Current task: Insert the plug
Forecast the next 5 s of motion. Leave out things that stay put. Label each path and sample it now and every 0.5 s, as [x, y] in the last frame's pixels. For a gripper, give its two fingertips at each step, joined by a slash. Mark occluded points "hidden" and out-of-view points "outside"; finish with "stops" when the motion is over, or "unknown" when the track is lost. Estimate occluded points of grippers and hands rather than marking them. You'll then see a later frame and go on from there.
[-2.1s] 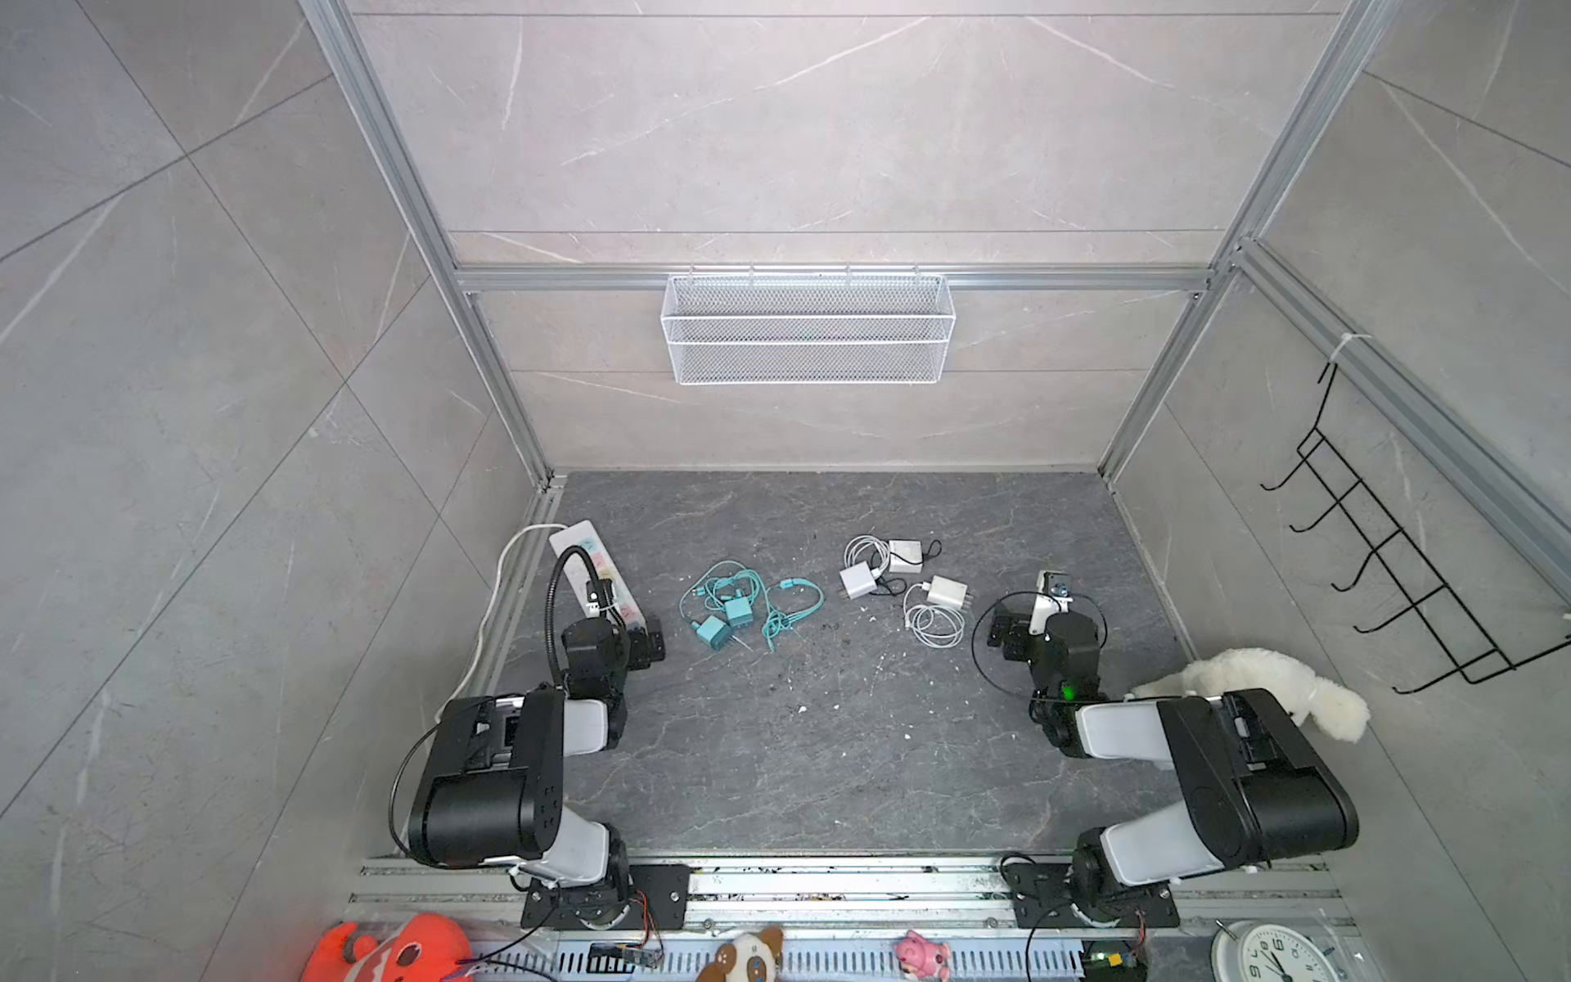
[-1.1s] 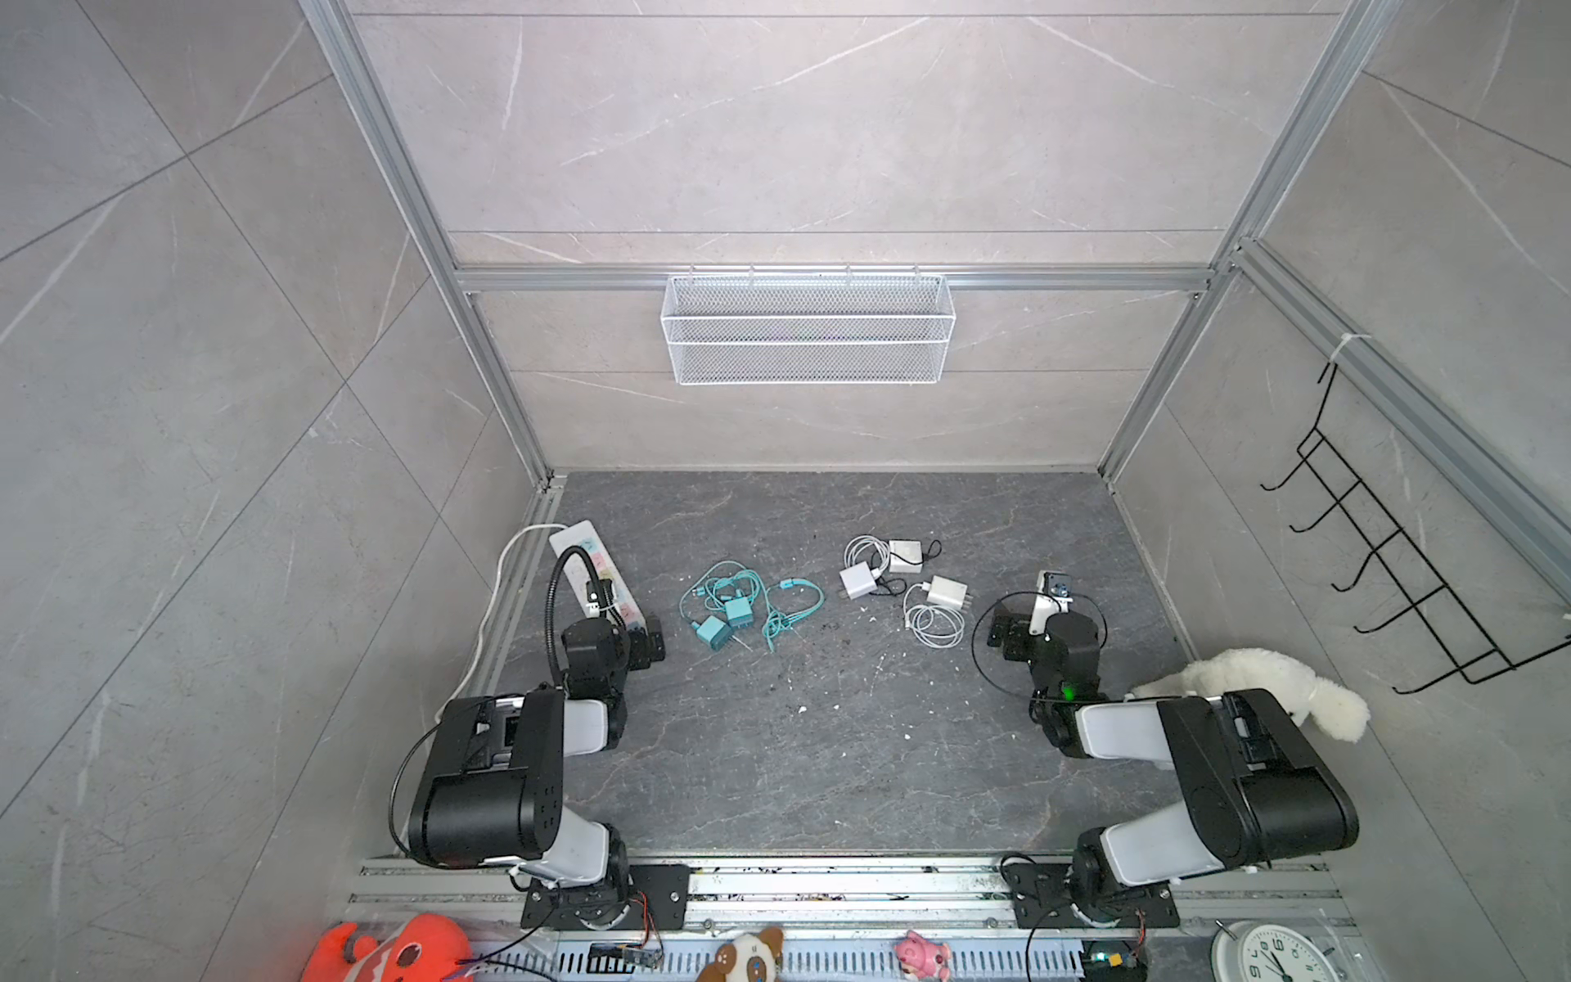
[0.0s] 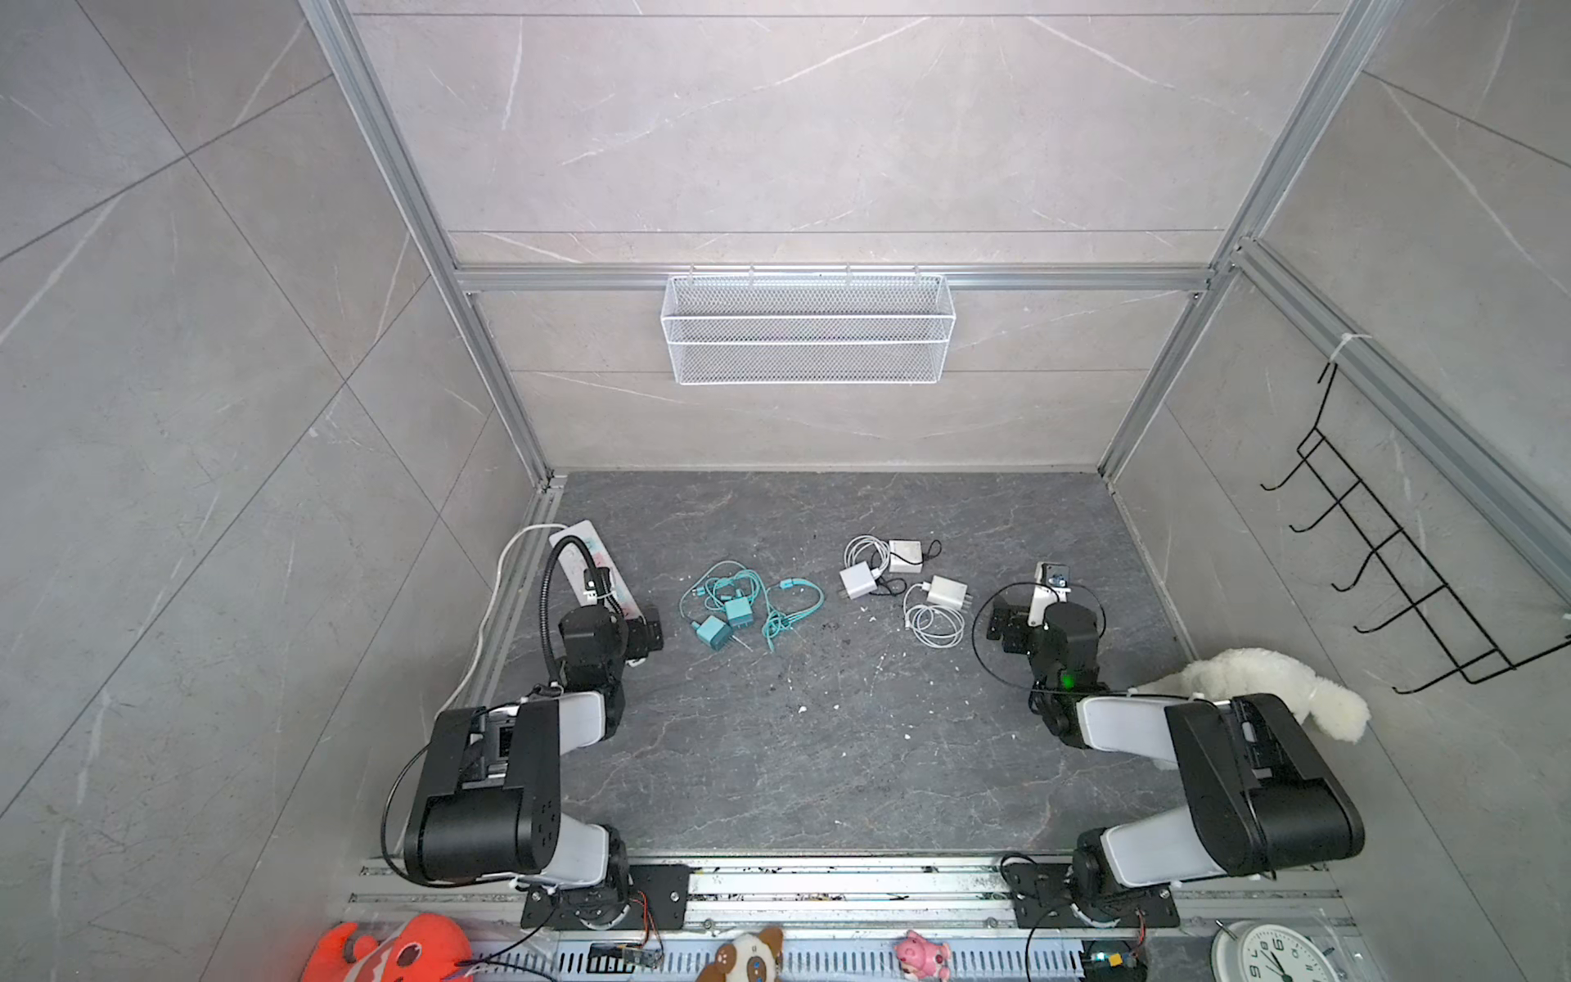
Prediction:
white power strip: [601, 592] [601, 592] [601, 592] [601, 592] [601, 592] [601, 592] [603, 596] [619, 607] [665, 601] [749, 643] [795, 674]
robot's left gripper: [591, 614]/[650, 606] [573, 611]/[632, 591] [567, 670]/[624, 637] [573, 660]/[627, 625] [587, 639]/[637, 606] [595, 638]/[641, 608] [600, 639]/[641, 615] [607, 652]/[650, 629] [650, 650]/[698, 634] [722, 689]/[773, 687] [784, 701]/[829, 727]
robot's right gripper: [997, 596]/[1058, 601] [1006, 576]/[1070, 585] [949, 623]/[1013, 624] [910, 662]/[973, 647] [906, 666]/[968, 647] [892, 666]/[951, 644] [908, 658]/[968, 641] [918, 652]/[979, 638] [924, 650]/[985, 637] [938, 646]/[1001, 637] [969, 648]/[1033, 645]

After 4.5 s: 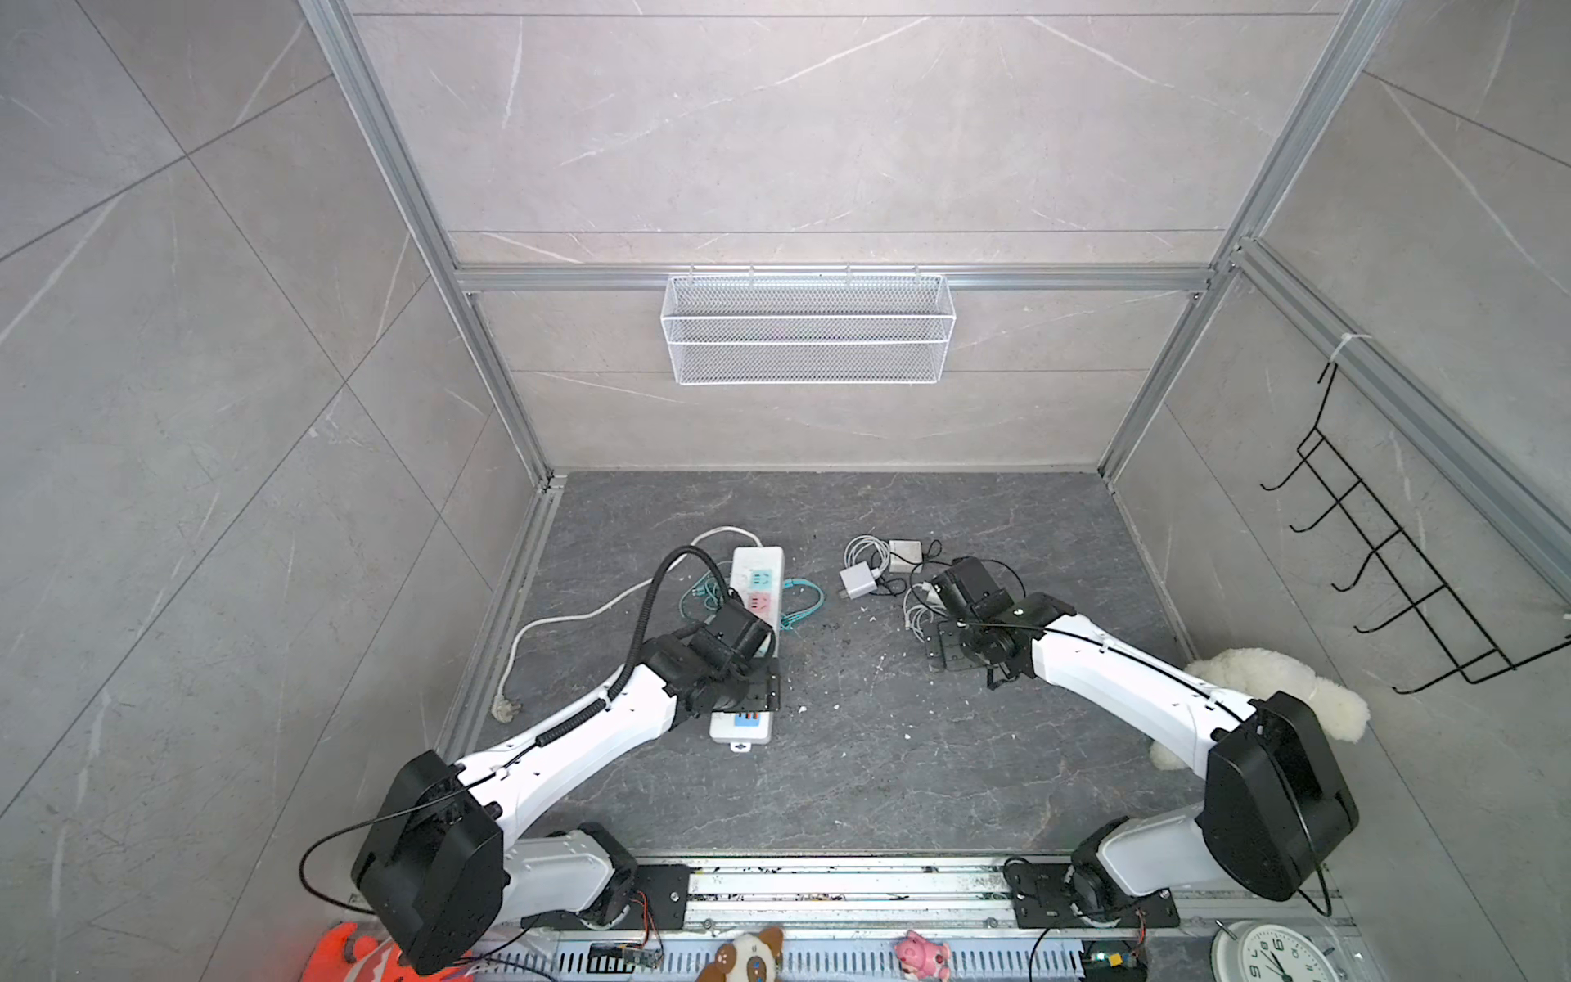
white power strip: [749, 643] [795, 674] [840, 705] [886, 736] stops
white charger: [857, 579] [856, 591] [855, 602] stops
robot's left gripper: [722, 689]/[773, 687] [784, 701]/[829, 727] [809, 709]/[845, 751] [825, 735]/[848, 787] [825, 740]/[842, 793] [836, 732]/[855, 786] [833, 725]/[855, 786] [829, 706]/[856, 770] [790, 670]/[838, 716] [717, 633]/[780, 648] [680, 637]/[744, 636]
robot's right gripper: [938, 646]/[1001, 637] [969, 648]/[1033, 645] [988, 648]/[1054, 652] [1003, 642]/[1070, 650] [1002, 651]/[1069, 660] [1001, 657]/[1068, 665] [998, 658]/[1064, 667] [992, 650]/[1057, 659] [975, 631]/[1037, 642] [950, 619]/[1010, 627] [922, 629]/[981, 631]

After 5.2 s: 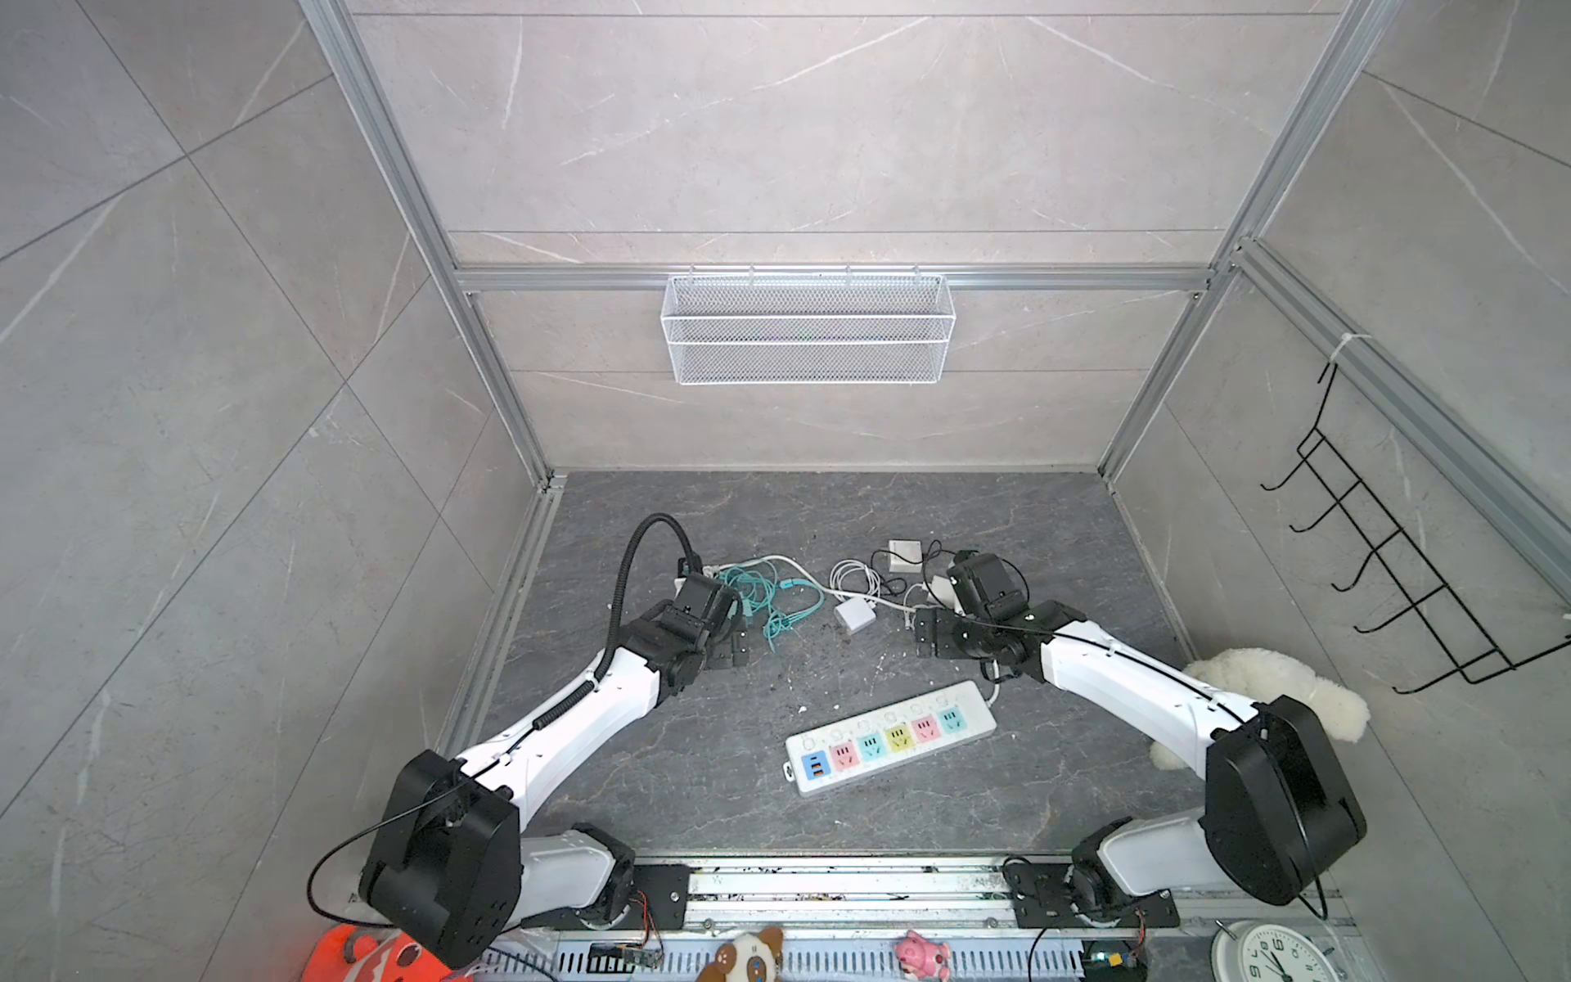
robot's left gripper: [669, 641]/[732, 635] [664, 641]/[720, 628] [676, 627]/[724, 613] [682, 628]/[726, 614] [684, 629]/[721, 617] [689, 629]/[726, 616] [691, 638]/[724, 626] [697, 636]/[721, 629] [684, 631]/[709, 626] [625, 596]/[655, 589] [628, 589]/[659, 584]
robot's right gripper: [917, 632]/[976, 632] [914, 636]/[973, 633] [916, 635]/[976, 632] [917, 635]/[976, 631] [917, 635]/[977, 630] [917, 635]/[977, 630] [917, 635]/[977, 630] [917, 635]/[977, 630] [915, 634]/[974, 629] [901, 629]/[958, 624] [890, 623]/[944, 618]

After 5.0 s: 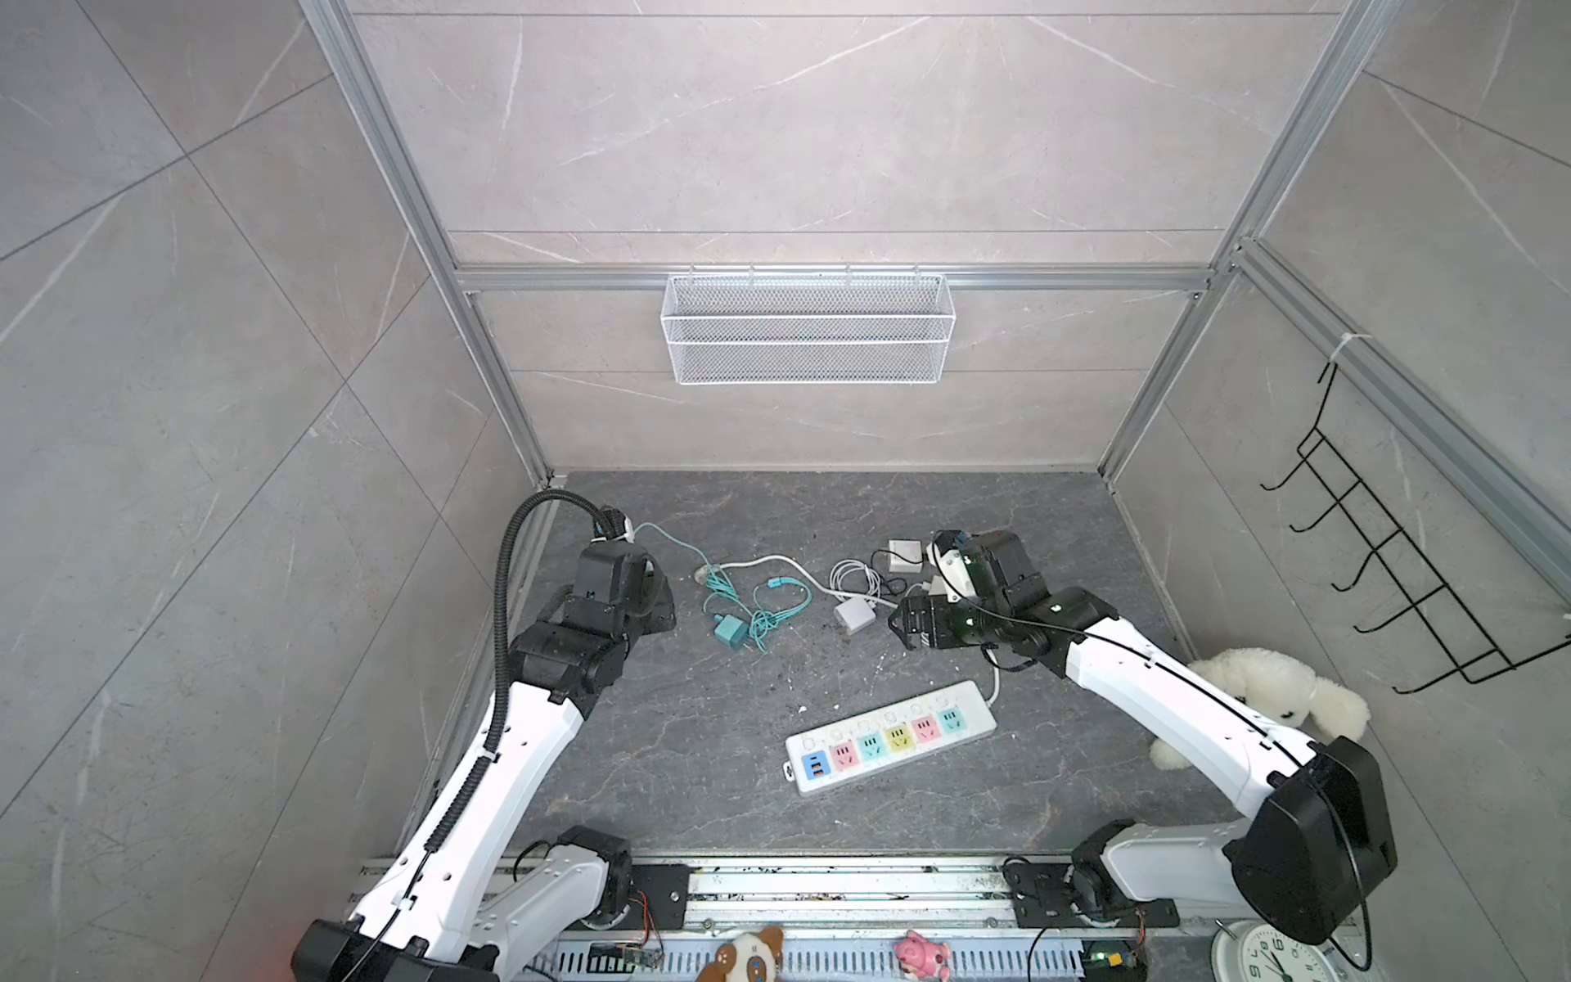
teal charger plug: hidden [636, 508] [737, 522] [808, 555] [837, 579] [846, 585] [852, 590] [852, 592] [852, 592] [852, 592] [871, 582]
robot's left gripper: [628, 589]/[659, 584] [625, 526]/[658, 521] [715, 531]/[743, 536] [798, 556]/[822, 572] [829, 578]/[851, 596] [845, 578]/[867, 598] [848, 583]/[869, 603] [847, 584]/[868, 605] [848, 584]/[868, 605] [845, 582]/[869, 605] [817, 577]/[859, 609]
robot's right gripper: [890, 623]/[944, 618] [889, 622]/[943, 617] [895, 597]/[951, 593] [891, 593]/[933, 584] [871, 588]/[896, 581] [857, 586]/[877, 582] [853, 583]/[869, 580] [851, 585]/[866, 582] [850, 587]/[864, 584] [853, 587]/[863, 584] [870, 579]/[882, 576]

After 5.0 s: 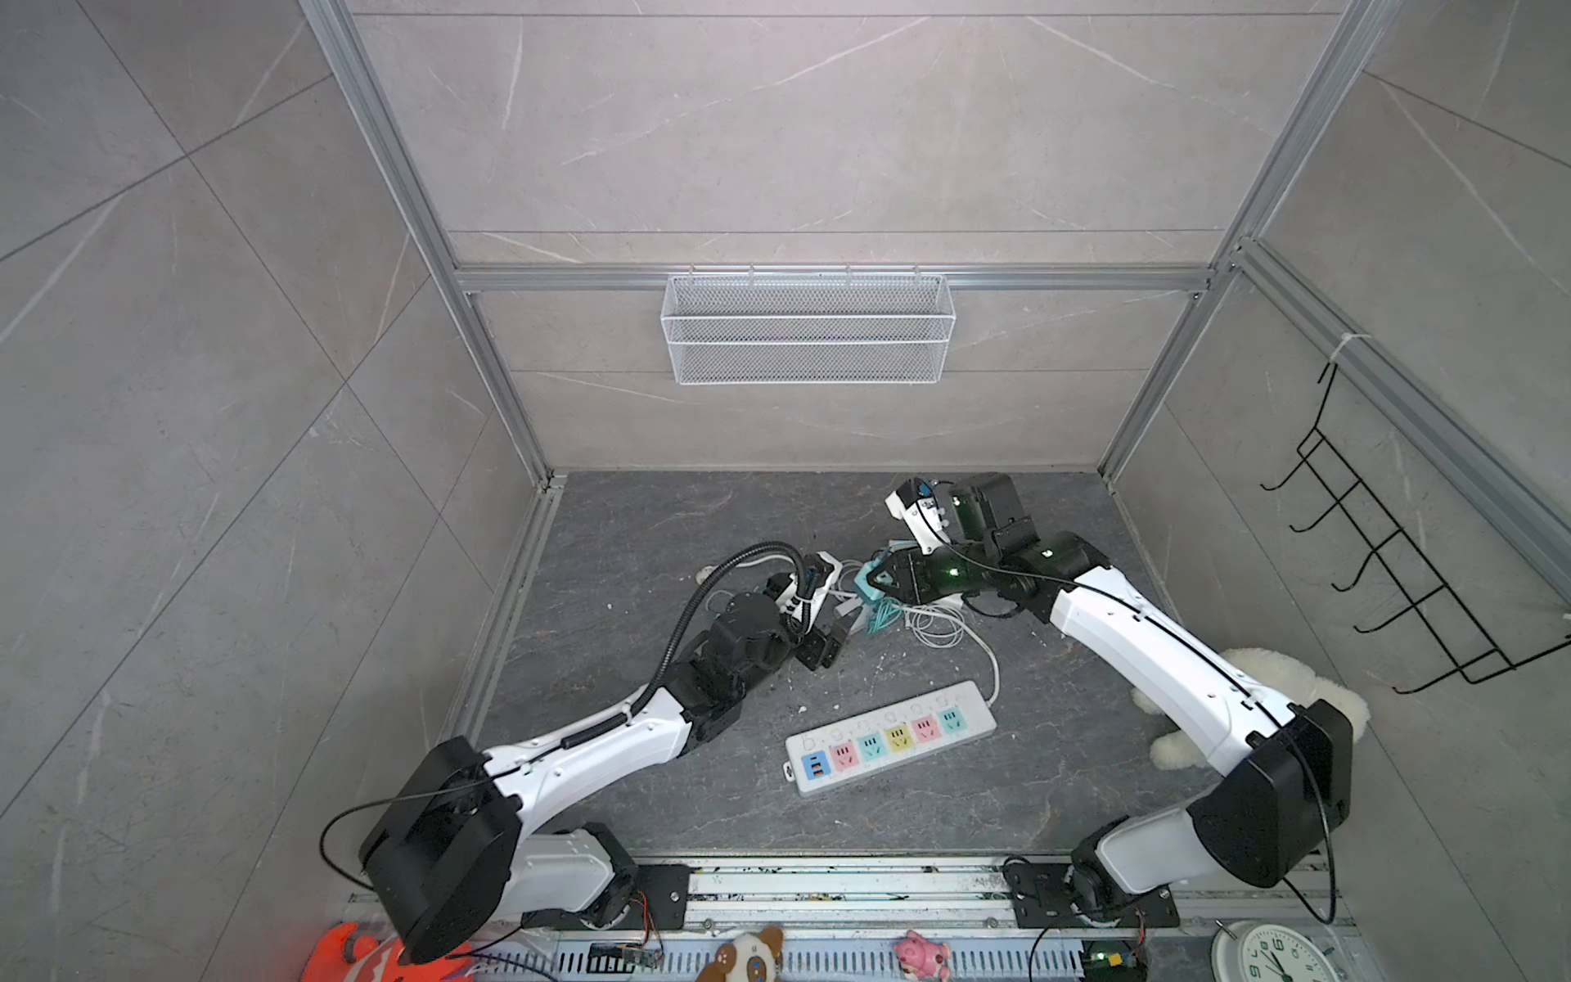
white power strip: [891, 736] [891, 736] [891, 736] [891, 736] [891, 736] [891, 736] [890, 735] [884, 725] [876, 709] [871, 697] [871, 697]
teal charger plug: [871, 582] [889, 604] [887, 641] [885, 678] [882, 691] [878, 687] [870, 681] [862, 681] [852, 683] [839, 674] [825, 658]
robot's left gripper: [817, 577]/[859, 609] [753, 652]/[796, 664] [757, 716]/[797, 721] [764, 768]/[806, 776] [771, 772]/[812, 778] [777, 780]/[820, 789] [782, 786]/[825, 795] [762, 773]/[806, 778] [761, 733]/[803, 732] [724, 710]/[766, 704] [722, 698]/[766, 692]
robot's right gripper: [870, 579]/[882, 576] [889, 606]/[900, 599] [878, 682]/[889, 672] [880, 693]/[891, 683] [882, 694]/[894, 684] [877, 691]/[889, 681] [869, 685]/[880, 675] [855, 683]/[865, 672] [852, 693]/[861, 681] [829, 667]/[837, 656] [819, 662]/[827, 649]

